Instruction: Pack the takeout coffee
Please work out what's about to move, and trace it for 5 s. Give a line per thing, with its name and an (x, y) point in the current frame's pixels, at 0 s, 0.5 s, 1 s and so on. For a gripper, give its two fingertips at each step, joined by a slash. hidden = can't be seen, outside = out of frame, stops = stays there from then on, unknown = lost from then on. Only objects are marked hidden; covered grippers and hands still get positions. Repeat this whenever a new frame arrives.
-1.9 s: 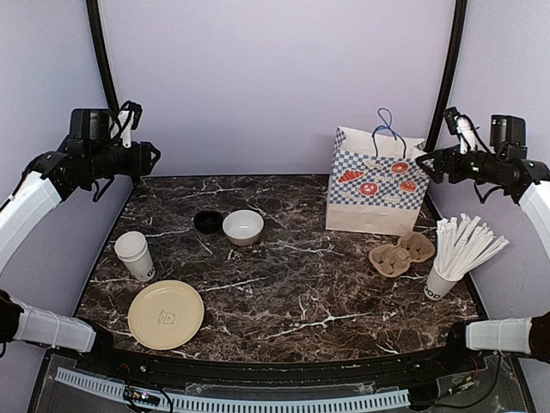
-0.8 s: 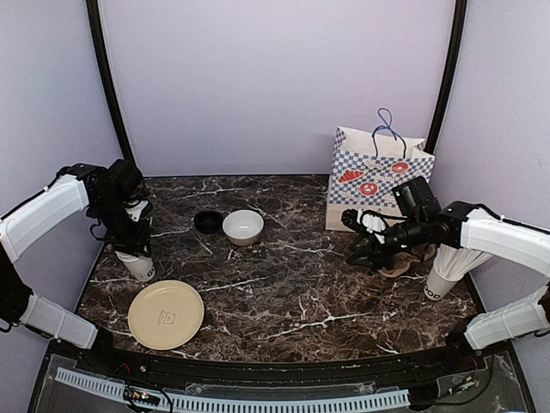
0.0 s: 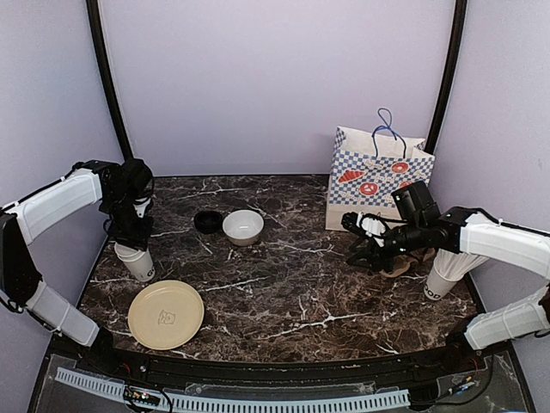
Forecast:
white paper cup (outer of nested pair): (136, 258) (132, 260) (146, 237) (171, 222) (213, 222) (249, 222) (252, 223) (267, 229) (290, 250) (295, 229) (296, 230)
white paper cup (inner of nested pair): (134, 254) (131, 256) (144, 233) (168, 219) (209, 219) (243, 220) (245, 220) (236, 211) (180, 188) (144, 222) (139, 230)
robot's left gripper: (137, 247)/(145, 248) (138, 246)/(140, 247) (155, 212)/(156, 212) (176, 204)/(177, 204) (223, 215)/(224, 215) (234, 203)/(235, 203) (239, 208)/(240, 208) (221, 186)/(222, 186) (178, 189)/(180, 189) (145, 216)/(146, 216) (150, 221)/(155, 223)
robot's right gripper: (348, 262)/(351, 250) (348, 261)/(351, 250) (349, 262)/(351, 251) (346, 268)/(350, 249) (306, 241)/(313, 210) (266, 247)/(274, 216) (265, 254)/(268, 231) (286, 261)/(286, 237) (305, 273)/(304, 252) (313, 253)/(307, 230) (317, 256)/(310, 233)

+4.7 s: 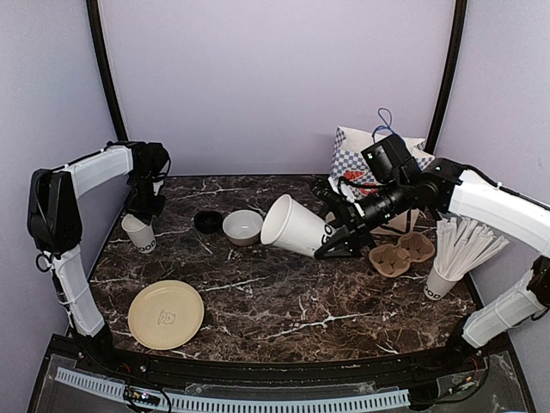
white paper cup (outer of nested pair): (297, 228) (295, 232) (287, 223) (281, 210) (279, 202) (279, 209) (281, 252) (282, 272) (283, 277) stops
robot's left gripper: (149, 223)/(150, 224) (146, 220)/(161, 224) (202, 160)/(214, 168) (240, 189)/(243, 201) (267, 209)/(269, 214) (261, 203)/(262, 204) (294, 267)/(294, 268) (289, 277)/(289, 279) (287, 267)/(292, 282) (220, 190)/(233, 198) (200, 216)/(212, 224)
robot's right gripper: (316, 256)/(310, 232) (316, 259)/(309, 236) (305, 249)/(301, 228) (298, 235)/(296, 216) (297, 233)/(296, 214) (334, 239)/(333, 208) (361, 188)/(372, 157) (365, 179)/(381, 151) (364, 176)/(381, 149) (352, 229)/(360, 211) (350, 234)/(357, 214)

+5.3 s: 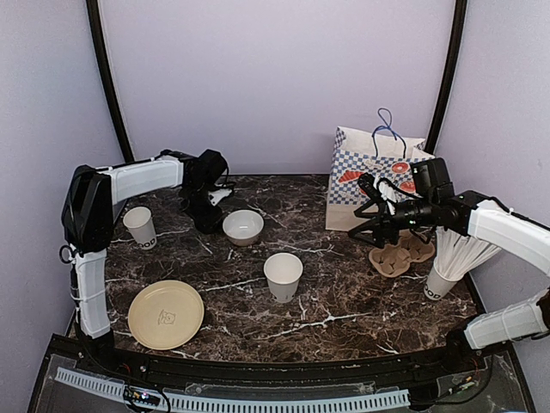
black cup lid (upper of stacked pair): (208, 220) (208, 220) (208, 220) (204, 221) (213, 208) (239, 178) (266, 158) (294, 169) (302, 172) (305, 174) (307, 173)
robot's left gripper: (201, 220)/(212, 230) (205, 217)/(214, 226) (212, 221)/(216, 225) (208, 223)/(213, 228) (209, 223)/(211, 225) (220, 185)/(222, 186) (273, 172)/(273, 173) (296, 174)/(296, 175) (303, 177)/(303, 178) (306, 177)/(307, 178) (310, 180)/(310, 181)
robot's right gripper: (350, 234)/(357, 214) (350, 235)/(356, 214) (349, 236)/(356, 216) (348, 237)/(356, 217) (348, 237)/(355, 218) (340, 208)/(346, 193) (335, 167)/(336, 161) (316, 170)/(317, 175) (314, 167)/(312, 172) stops

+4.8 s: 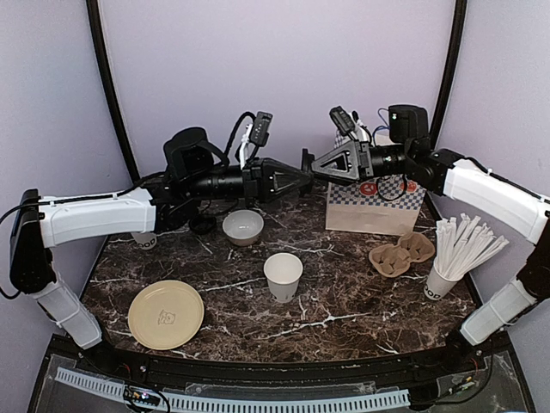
white paper cup (outer of nested pair): (283, 277) (283, 277) (283, 277) (283, 277) (283, 277) (288, 279) (300, 284) (304, 286) stops
black cup lid (upper of stacked pair): (307, 173) (308, 172) (309, 170) (314, 177) (320, 189) (317, 207) (312, 226) (308, 261) (313, 269) (308, 271) (306, 274)
robot's left gripper: (308, 178)/(308, 179) (310, 178)/(310, 179) (311, 177)/(311, 180) (253, 191)/(267, 200) (237, 274)/(250, 280) (258, 280)/(269, 285) (274, 286)/(284, 291) (260, 273)/(275, 281) (247, 274)/(263, 281) stops
robot's right gripper: (313, 168)/(310, 174) (312, 168)/(309, 174) (311, 170)/(309, 175) (315, 177)/(320, 167) (321, 195)/(328, 180) (317, 207)/(324, 191) (313, 229)/(317, 208) (313, 270)/(311, 246) (316, 278)/(315, 254) (311, 281)/(311, 256) (308, 286)/(308, 258)

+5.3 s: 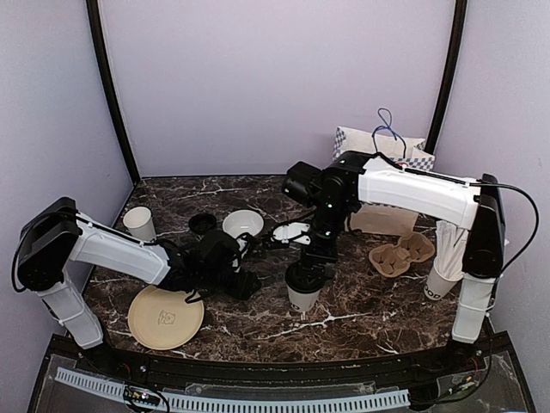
robot's left gripper: (244, 278)/(260, 285) (250, 240)/(270, 247) (270, 262)/(281, 261) (277, 274)/(287, 271) (280, 278)/(289, 276) (280, 279)/(288, 277) (277, 280)/(283, 278) (263, 270)/(274, 268) (271, 250)/(295, 253) (290, 258)/(309, 263) (288, 271)/(304, 273)
robot's right gripper: (307, 287)/(307, 254) (328, 253)/(336, 222) (332, 251)/(338, 244) (325, 262)/(330, 256) (325, 272)/(330, 266) (323, 275)/(328, 271) (320, 276)/(325, 274) (318, 274)/(324, 266) (322, 275)/(327, 262) (318, 288)/(326, 266) (321, 276)/(332, 256)

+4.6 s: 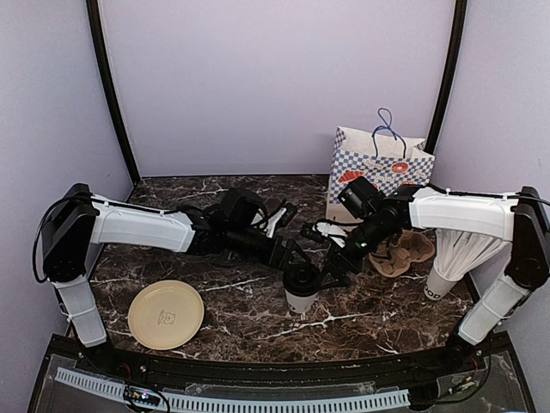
white paper cup (outer of nested pair): (301, 289) (299, 287) (298, 286) (298, 286) (298, 286) (298, 284) (297, 279) stops
black cup lid (upper of stacked pair): (302, 278) (299, 277) (298, 276) (298, 276) (298, 276) (298, 273) (297, 268) stops
robot's left gripper: (293, 260)/(309, 264) (286, 271)/(302, 274) (271, 244)/(291, 246) (272, 261)/(285, 259) (278, 265)/(291, 263) (276, 266)/(288, 263) (268, 264)/(280, 262) (262, 250)/(278, 249) (262, 242)/(276, 244) (273, 256)/(284, 253) (274, 259)/(283, 256)
robot's right gripper: (318, 287)/(326, 264) (323, 272)/(335, 253) (323, 274)/(333, 258) (321, 292)/(328, 282) (314, 291)/(322, 280) (310, 289)/(320, 280) (313, 276)/(323, 267) (316, 266)/(325, 255) (320, 255)/(327, 244) (318, 269)/(324, 260) (316, 275)/(323, 268)

